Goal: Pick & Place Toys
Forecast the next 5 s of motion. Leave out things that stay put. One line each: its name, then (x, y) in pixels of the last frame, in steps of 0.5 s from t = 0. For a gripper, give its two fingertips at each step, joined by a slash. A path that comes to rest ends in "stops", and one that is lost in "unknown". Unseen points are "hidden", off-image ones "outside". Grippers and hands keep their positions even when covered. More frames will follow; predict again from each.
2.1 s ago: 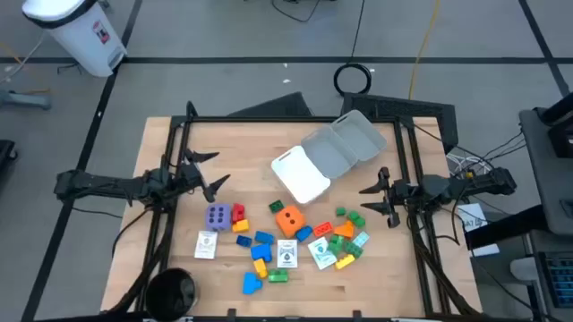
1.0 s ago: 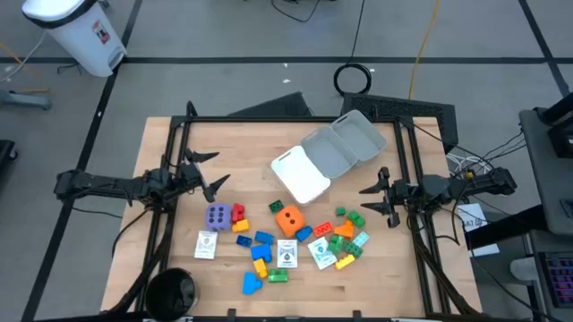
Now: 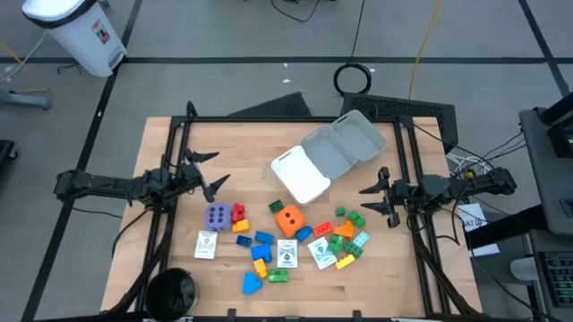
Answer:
robot's right gripper: (359, 205)/(358, 196) (359, 205)/(358, 196) (359, 205)/(358, 196) (359, 206)/(358, 195) (361, 207)/(358, 198) (369, 215)/(360, 197) (358, 216)/(350, 192) (369, 208)/(361, 183) (335, 209)/(335, 187) (340, 217)/(345, 198) (355, 222)/(363, 206)

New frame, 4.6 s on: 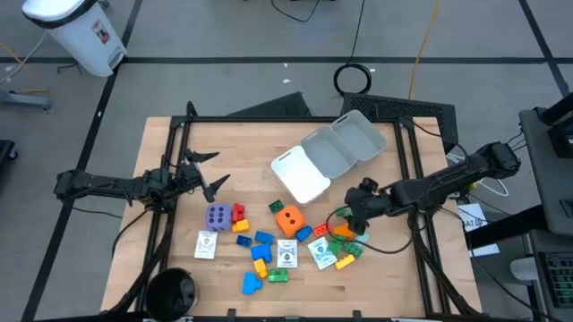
green arch block: (336, 244) (336, 244) (336, 244) (336, 244) (336, 244) (336, 244) hidden (338, 248) hidden hidden (345, 252)
robot's right gripper: (344, 216)/(351, 198) (356, 222)/(365, 206) (357, 220)/(362, 209) (352, 221)/(354, 212) (326, 227)/(326, 213) (308, 261)/(305, 242) (313, 259)/(323, 242) (316, 253)/(328, 237) (318, 254)/(332, 240) (321, 249)/(328, 231) (320, 248)/(334, 235)

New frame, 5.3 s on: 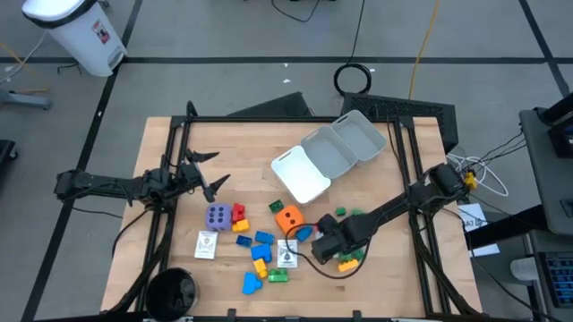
green-printed card deck: (326, 245) hidden (339, 240) hidden hidden (332, 222) (338, 173) (347, 162) (356, 151) (361, 145) (359, 145)
green arch block: (345, 252) (346, 253) (355, 246) (359, 244) stops
green studded block: (356, 251) (356, 251) (366, 248) (370, 247) stops
robot's right gripper: (324, 249)/(338, 238) (323, 252)/(333, 238) (335, 244)/(342, 227) (330, 246)/(340, 231) (331, 246)/(340, 231) (329, 234)/(334, 218) (332, 167)/(342, 154) (347, 134)/(358, 125) (353, 142)/(363, 133) (351, 141)/(364, 130) (354, 132)/(367, 122)

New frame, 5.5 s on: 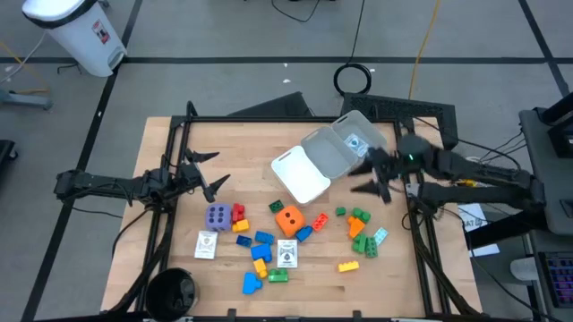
white card deck: (206, 244) (206, 244) (206, 244) (206, 244) (206, 244) (206, 244) (206, 244) (218, 232) (244, 205) (273, 173) (295, 156)
robot's left gripper: (220, 154)/(231, 175) (220, 153)/(230, 174) (228, 168)/(228, 181) (212, 208)/(224, 217) (195, 236)/(215, 247) (193, 241)/(215, 249) (195, 243)/(215, 249) (207, 242)/(221, 249) (253, 205)/(259, 218) (282, 165)/(291, 182) (291, 139)/(298, 156)
robot's right gripper: (351, 189)/(348, 176) (369, 207)/(365, 200) (367, 206)/(364, 202) (367, 206)/(365, 202) (366, 206)/(364, 203) (366, 206)/(364, 203) (366, 206)/(364, 203) (364, 207)/(362, 204) (363, 207)/(361, 204) (347, 195)/(346, 192) (337, 172)/(340, 159)

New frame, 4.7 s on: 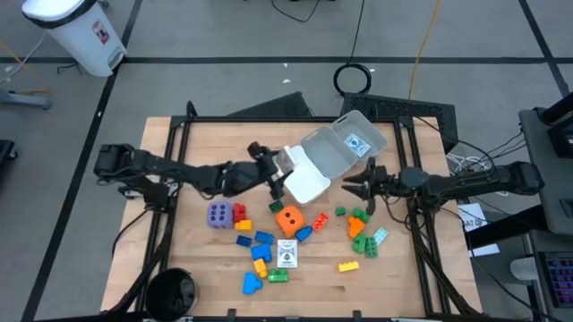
white card deck: (285, 160) (302, 157) (308, 159) (311, 162) (324, 155) (352, 132) (360, 133) (360, 140) stops
robot's left gripper: (285, 151)/(293, 169) (299, 144)/(303, 160) (306, 153)/(308, 168) (306, 153)/(309, 169) (308, 160)/(312, 184) (291, 147)/(297, 169) stops
robot's right gripper: (342, 183)/(343, 178) (327, 166)/(333, 153) (309, 170)/(313, 158) (310, 165)/(310, 164) (326, 159)/(327, 158) (356, 136)/(357, 135) (356, 134)/(361, 131) (349, 137)/(359, 130) (354, 146)/(360, 142) (374, 141)/(375, 140) (365, 147)/(365, 147)

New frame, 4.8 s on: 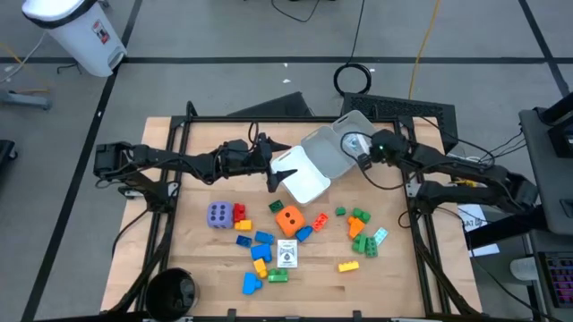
robot's left gripper: (291, 148)/(297, 170) (291, 148)/(297, 170) (295, 187)/(293, 211) (286, 238)/(288, 261) (293, 247)/(297, 268) (293, 238)/(305, 258) (285, 247)/(301, 263) (263, 236)/(281, 250) (277, 246)/(296, 258) (277, 246)/(296, 258) (276, 241)/(293, 255)
robot's right gripper: (369, 146)/(369, 146) (363, 145)/(363, 145) (359, 140)/(359, 140) (349, 143)/(349, 143) (342, 158)/(342, 158) (341, 165)/(342, 165) stops

